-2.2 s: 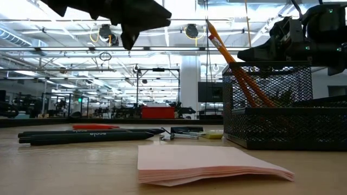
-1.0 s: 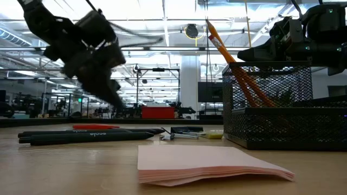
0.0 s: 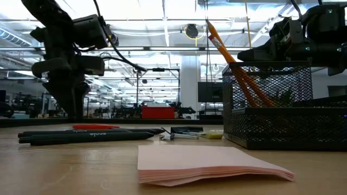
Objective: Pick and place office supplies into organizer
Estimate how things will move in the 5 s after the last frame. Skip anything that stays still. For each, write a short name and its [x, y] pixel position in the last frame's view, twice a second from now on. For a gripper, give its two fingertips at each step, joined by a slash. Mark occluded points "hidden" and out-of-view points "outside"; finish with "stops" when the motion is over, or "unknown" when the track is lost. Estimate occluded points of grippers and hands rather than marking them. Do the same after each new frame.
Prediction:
red-handled scissors: [102, 128] [102, 128] [105, 128] [112, 127] [132, 115] [158, 102] [182, 89] [201, 74] [216, 62] [228, 50] [240, 39]
robot's left gripper: [81, 120]/[74, 118] [81, 125]/[73, 124] [91, 130]/[86, 130] [99, 133]/[99, 133] [121, 121]/[120, 122] [143, 107]/[142, 108] [170, 95]/[169, 96] [188, 77]/[187, 77] [205, 59]/[205, 60] [216, 49]/[215, 50] [222, 43]/[220, 45]

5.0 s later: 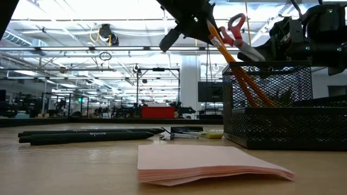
red-handled scissors: [240, 39] [249, 37] [259, 35] [256, 35] [250, 42] [247, 45] [252, 39] [253, 39] [255, 38] stops
robot's left gripper: [222, 43]/[220, 45] [227, 36]/[225, 38] [243, 39]/[241, 42] [242, 33]/[240, 36] [233, 45]/[231, 48] [228, 46]/[226, 49] [233, 38]/[231, 41] [229, 40]/[227, 44] [234, 37]/[232, 42] [234, 36]/[232, 40] [234, 39]/[231, 43]

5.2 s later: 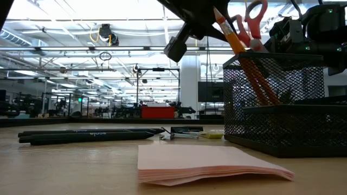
red-handled scissors: [256, 37] [261, 41] [268, 39] [276, 36] [284, 34] [292, 33] [301, 44] [310, 54] [318, 63] [327, 86] [331, 100]
robot's left gripper: [236, 37]/[233, 41] [243, 35]/[239, 39] [252, 30]/[248, 35] [255, 28]/[251, 32] [258, 21]/[254, 26] [267, 16]/[263, 21] [268, 21]/[253, 38] [266, 23]/[247, 44] [231, 48]/[219, 65] [212, 60]/[204, 71] [212, 57]/[207, 66]

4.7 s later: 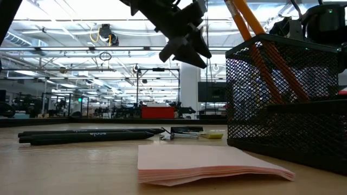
robot's left gripper: [211, 57]/[206, 67] [213, 57]/[209, 63] [233, 15]/[231, 9] [190, 49]/[190, 42] [150, 23]/[146, 16] [145, 19]/[139, 12] [146, 22]/[139, 7] [148, 45]/[143, 30] [145, 33]/[138, 16] [109, 27]/[97, 10] [113, 38]/[103, 24]
robot's right gripper: [240, 60]/[240, 60] [240, 60]/[240, 60] [240, 60]/[240, 60] [240, 60]/[240, 60] [240, 60]/[240, 61] [240, 61]/[240, 61] [240, 60]/[240, 61] [242, 31]/[242, 32] [239, 46]/[239, 47] [232, 62]/[231, 64] [261, 71]/[263, 86]

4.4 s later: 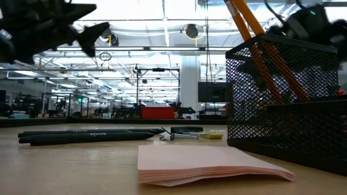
red-handled scissors: [331, 100] [331, 100] [331, 100] [331, 100] [331, 100] [331, 100] [330, 102] [309, 87] [285, 71] [255, 56] [273, 25]
black mesh organizer: [292, 105] [292, 105] [292, 105] [292, 105] [292, 105] [292, 105] [292, 105] [281, 106] stops
robot's left gripper: [110, 24]/[97, 7] [112, 38]/[102, 23] [114, 40]/[105, 24] [114, 40]/[106, 24] [114, 40]/[106, 24] [114, 40]/[106, 25] [114, 44]/[107, 29] [114, 45]/[107, 30] [114, 46]/[107, 30] [115, 46]/[109, 32] [115, 47]/[110, 34]
robot's right gripper: [236, 63]/[235, 64] [256, 73]/[257, 85] [279, 85]/[281, 100] [276, 93]/[278, 110] [292, 107]/[293, 123] [298, 109]/[298, 115] [295, 109]/[295, 112] [276, 88]/[276, 91] [260, 67]/[259, 70] [231, 48]/[231, 50] outside

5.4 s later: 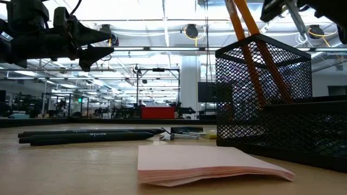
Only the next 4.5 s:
red-handled scissors: [287, 1] [270, 1] [254, 3] [226, 32] [186, 92] [182, 139] stops

